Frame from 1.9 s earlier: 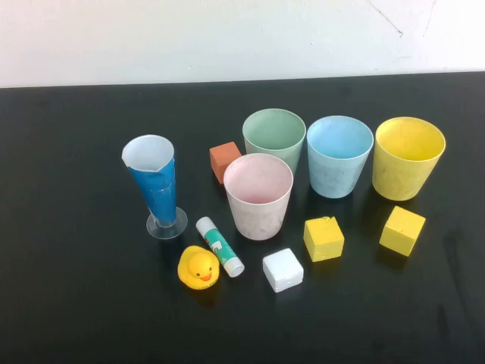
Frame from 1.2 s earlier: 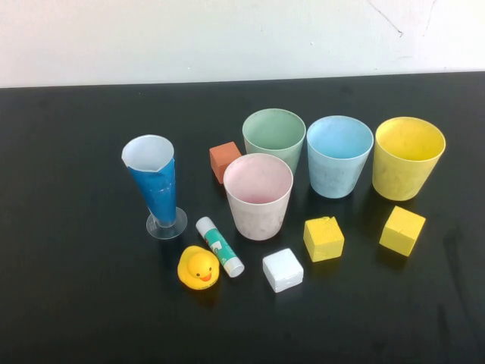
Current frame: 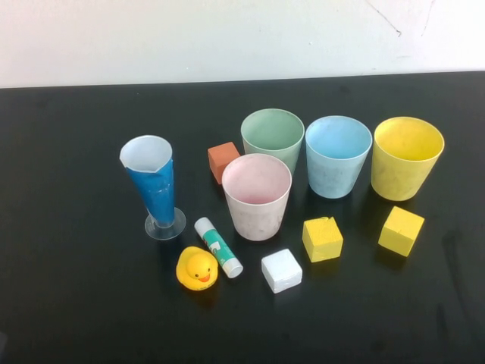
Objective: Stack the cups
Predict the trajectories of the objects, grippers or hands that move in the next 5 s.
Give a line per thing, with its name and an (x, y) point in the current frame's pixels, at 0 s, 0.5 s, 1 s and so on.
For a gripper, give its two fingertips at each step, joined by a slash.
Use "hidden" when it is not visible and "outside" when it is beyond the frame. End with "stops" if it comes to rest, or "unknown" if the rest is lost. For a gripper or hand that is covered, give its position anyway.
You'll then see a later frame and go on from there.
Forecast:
pink cup: (258, 196) (258, 196) (258, 196) (258, 196) (261, 199) (271, 126) (276, 93) (275, 121) (272, 135) (268, 138) (268, 138)
robot's left gripper: outside (24, 237)/(24, 237) (199, 190)/(200, 190) (244, 154)/(276, 171) (252, 196)/(255, 198) (243, 86)/(244, 87) (265, 107)/(266, 107) (265, 114)/(269, 115) (254, 95)/(271, 102) (200, 141)/(200, 142) (134, 310)/(135, 310)

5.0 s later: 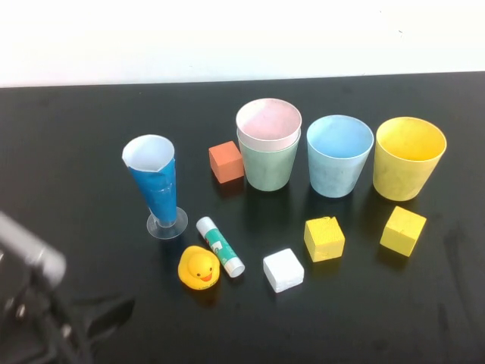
yellow cup: (406, 158) (406, 158) (406, 158) (408, 153) (441, 59) (407, 91) (373, 123) (342, 146) (322, 131) (302, 117) (282, 110)
light blue cup: (338, 155) (338, 155) (338, 155) (338, 155) (338, 155) (340, 157) (342, 158) (340, 157) (319, 144) (298, 131) (279, 124)
robot's left gripper: (134, 310)/(135, 310) (121, 335)/(121, 335) (124, 333)/(124, 334) (125, 342)/(125, 343) (123, 338)/(124, 339) (127, 342)/(128, 342) (127, 349)/(127, 349) (125, 353)/(125, 353) (118, 357)/(118, 358) (115, 355)/(115, 356) (113, 355)/(113, 355)
robot's right gripper: outside outside (433, 109)/(449, 95) (407, 146)/(411, 143) (444, 46)/(445, 44) (356, 103)/(357, 101) (336, 140)/(350, 124) (345, 141)/(348, 137) (283, 54)/(286, 50) (285, 90)/(289, 86) (282, 96)/(298, 80)

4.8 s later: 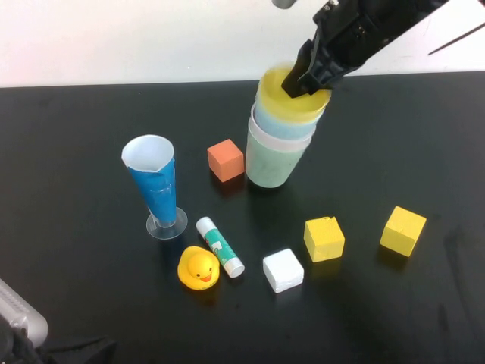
pink cup: (279, 136) (268, 136) stops
yellow cup: (289, 108) (270, 114) (266, 115) stops
light blue cup: (285, 123) (269, 125) stops
green cup: (276, 148) (267, 147) stops
robot's left gripper: (113, 354)/(113, 355) (98, 344)/(99, 344) outside outside outside outside outside outside outside outside outside
robot's right gripper: (285, 95)/(294, 85) (297, 77)/(307, 66) (341, 75)/(341, 75) outside outside outside outside outside stops

